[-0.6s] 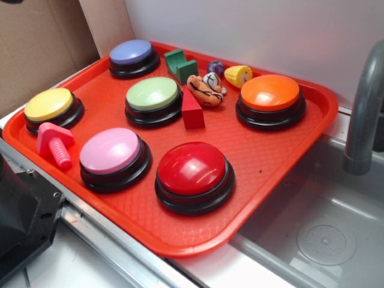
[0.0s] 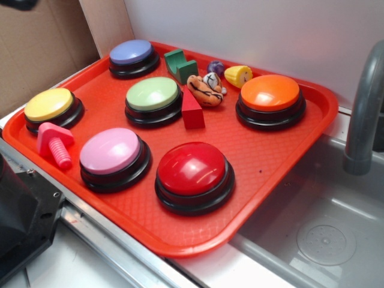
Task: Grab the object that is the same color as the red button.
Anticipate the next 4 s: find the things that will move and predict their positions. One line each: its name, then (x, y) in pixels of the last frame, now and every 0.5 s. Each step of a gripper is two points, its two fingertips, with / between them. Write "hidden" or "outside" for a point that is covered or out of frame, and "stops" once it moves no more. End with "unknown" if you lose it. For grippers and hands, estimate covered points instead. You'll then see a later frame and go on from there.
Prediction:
robot's right gripper: outside/(34, 9) (77, 13)/(125, 25) (119, 56)/(174, 52) (125, 94)/(174, 78) (151, 118)/(194, 98) (176, 122)/(219, 101) (180, 131)/(222, 111) (185, 128)/(212, 116) (182, 119)/(212, 110)

